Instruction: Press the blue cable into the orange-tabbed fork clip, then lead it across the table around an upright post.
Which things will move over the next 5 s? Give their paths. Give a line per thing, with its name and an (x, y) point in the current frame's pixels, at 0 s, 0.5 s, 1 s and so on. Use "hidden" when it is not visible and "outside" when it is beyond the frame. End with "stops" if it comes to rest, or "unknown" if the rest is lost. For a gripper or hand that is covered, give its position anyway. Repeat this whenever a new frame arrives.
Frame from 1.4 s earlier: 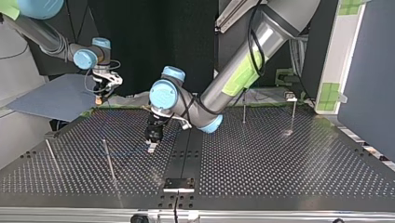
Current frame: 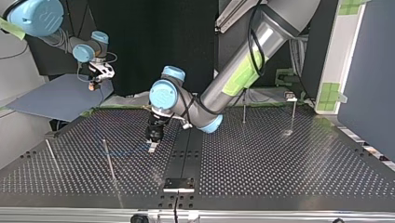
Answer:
robot's left gripper: (151, 147) (152, 145) (158, 141) (163, 142) (163, 138) (153, 132) (146, 132) (144, 132) (148, 130) (154, 124) (166, 114)

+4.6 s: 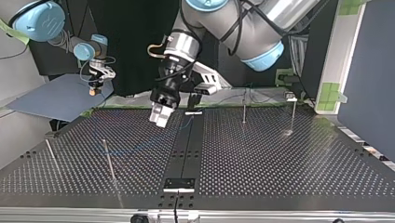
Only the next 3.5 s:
robot's left gripper: (157, 123) (168, 112) (181, 97) (200, 82) (214, 71) (219, 65) stops

